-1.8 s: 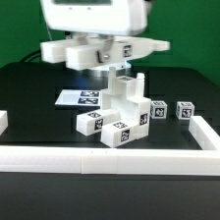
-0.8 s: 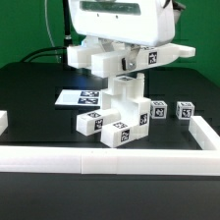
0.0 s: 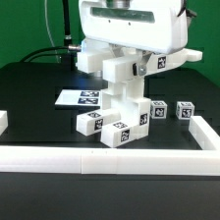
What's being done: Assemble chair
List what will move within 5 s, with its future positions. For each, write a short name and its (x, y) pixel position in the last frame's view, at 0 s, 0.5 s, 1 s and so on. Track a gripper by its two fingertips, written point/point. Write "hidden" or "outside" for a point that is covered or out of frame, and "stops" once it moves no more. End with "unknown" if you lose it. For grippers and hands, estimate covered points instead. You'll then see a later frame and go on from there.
white chair backrest: (138, 61) (137, 63) (136, 63) (135, 63) (134, 63) (132, 63) (131, 59) (130, 58) (126, 58) (128, 59) (130, 61)
white chair seat with legs: (119, 111) (119, 111) (119, 111) (119, 111) (118, 111) (116, 111) (114, 110) stops
gripper: (125, 70)/(137, 74) (125, 72)/(137, 75) (126, 72)/(138, 75) (124, 72)/(137, 75) (121, 72)/(134, 75) (119, 72)/(132, 75) (116, 69)/(128, 72) (117, 67)/(129, 70) (111, 66)/(122, 68) (113, 67)/(122, 70) (114, 69)/(124, 73)

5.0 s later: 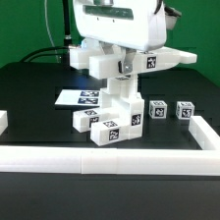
white chair backrest: (130, 61) (132, 66) (132, 70) (131, 74) (130, 80) (128, 85) (126, 86) (124, 87) stops
white chair seat with legs: (114, 110) (113, 110) (113, 110) (113, 109) (112, 109) (111, 110) (110, 111) (107, 110) (105, 110) (104, 110) (103, 110)
gripper: (114, 69)/(124, 73) (116, 73)/(126, 77) (117, 76)/(127, 80) (116, 81)/(127, 85) (114, 90)/(124, 94) (113, 95)/(123, 99) (111, 95)/(122, 99) (100, 95)/(124, 104) (90, 98)/(115, 108) (84, 79)/(110, 87) (88, 59)/(118, 63)

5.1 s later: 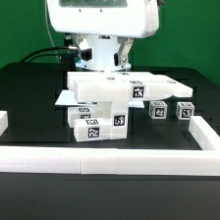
white chair backrest: (124, 86) (124, 86) (124, 86) (124, 86) (124, 86) (124, 87) (126, 89) (128, 94) (131, 97) (133, 100) (134, 101)
white chair seat with legs: (103, 110) (103, 110) (103, 110) (103, 110) (103, 110) (103, 110) (103, 112) (104, 118) (106, 123) (107, 127) (107, 128)
gripper: (88, 60)/(118, 64) (91, 63)/(127, 62) (91, 65)/(127, 61) (94, 58)/(128, 53) (95, 62)/(127, 58) (93, 77)/(123, 75) (92, 82)/(124, 80) (88, 85)/(122, 84) (92, 88)/(126, 87) (87, 90)/(124, 89) (86, 89)/(123, 87)

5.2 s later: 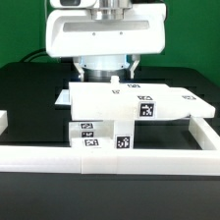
white cube nut: (185, 110) (185, 110) (185, 110) (185, 110) (185, 110) (185, 110) (185, 110) (185, 110) (186, 105) (188, 80) (181, 66)
gripper: (88, 82)/(124, 80) (125, 74)/(160, 72) (136, 79)/(171, 77) (165, 88)/(198, 86) (175, 93)/(207, 92) (180, 103)/(211, 103) (178, 108)/(209, 107) (174, 112)/(205, 112) (182, 111)/(195, 111) (181, 77)/(194, 76) (179, 73)/(193, 72)

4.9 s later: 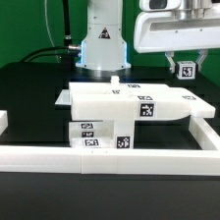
white cube nut: (186, 70) (163, 50) (162, 52) (139, 51) (123, 61) (124, 67) (126, 72) (126, 78) (125, 81) stops
gripper: (179, 73)/(193, 72) (154, 54)/(169, 52) (151, 56)/(167, 54) (131, 53)/(147, 51) (111, 63)/(125, 61) (112, 70)/(126, 68) (114, 76)/(129, 73) (114, 82)/(129, 80) (114, 85)/(129, 83) (114, 86)/(129, 84) (112, 89)/(127, 87)

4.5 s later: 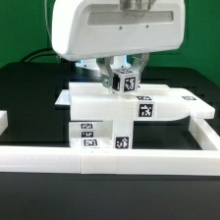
white cube nut: (125, 82) (124, 82) (124, 81) (123, 82) (122, 82) (121, 82) (119, 82) stops
gripper: (114, 86)/(129, 84) (112, 89)/(127, 87) (112, 89)/(127, 87) (111, 89)/(128, 87) (111, 88)/(130, 88) (112, 87)/(131, 89) (112, 89)/(127, 91) (103, 84)/(138, 90) (95, 85)/(140, 88) (93, 85)/(136, 85) (105, 87)/(142, 85)

